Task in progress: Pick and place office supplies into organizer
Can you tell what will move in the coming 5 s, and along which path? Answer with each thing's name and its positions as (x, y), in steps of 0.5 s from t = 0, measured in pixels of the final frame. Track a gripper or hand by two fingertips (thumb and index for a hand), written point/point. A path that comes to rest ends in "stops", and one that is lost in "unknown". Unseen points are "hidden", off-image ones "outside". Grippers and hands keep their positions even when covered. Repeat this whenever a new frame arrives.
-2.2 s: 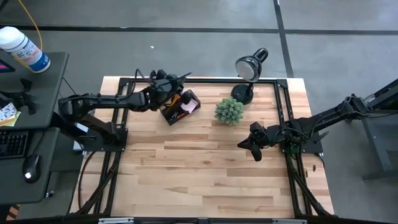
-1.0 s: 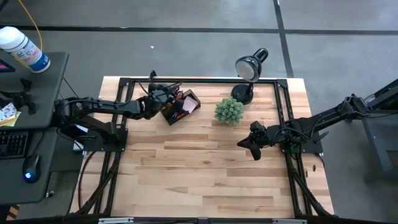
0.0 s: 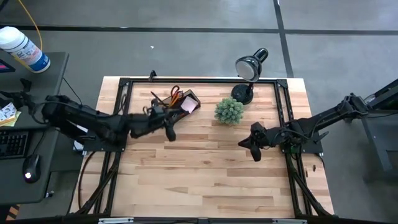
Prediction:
robot's left gripper: (182, 109)/(184, 112) (176, 105)/(177, 107) (164, 101)/(164, 101) (154, 106)/(154, 106) (148, 107)/(148, 107) (142, 108)/(142, 108) (152, 114)/(152, 114) (157, 124)/(157, 124) stops
robot's right gripper: (238, 145)/(238, 145) (239, 149)/(239, 148) (240, 146)/(240, 146) (240, 148)/(240, 147) (240, 148)/(240, 148) (240, 148)/(240, 147) (239, 146)/(239, 145) (239, 144)/(240, 144) (240, 144)/(240, 144) (239, 135)/(239, 135) (243, 131)/(243, 131)

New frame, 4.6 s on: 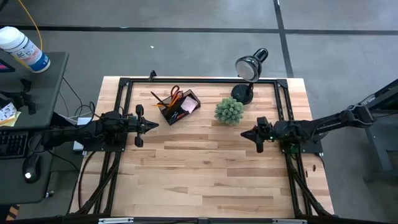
robot's right gripper: (240, 135)/(240, 135) (244, 132)/(244, 132) (246, 134)/(246, 133) (249, 126)/(249, 126) (250, 126)/(250, 126) stops

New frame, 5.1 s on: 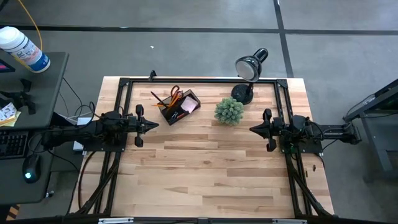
human hand: outside outside outside outside outside outside outside outside (11, 174)/(21, 163) (13, 175)/(21, 165) (18, 171)/(29, 161)

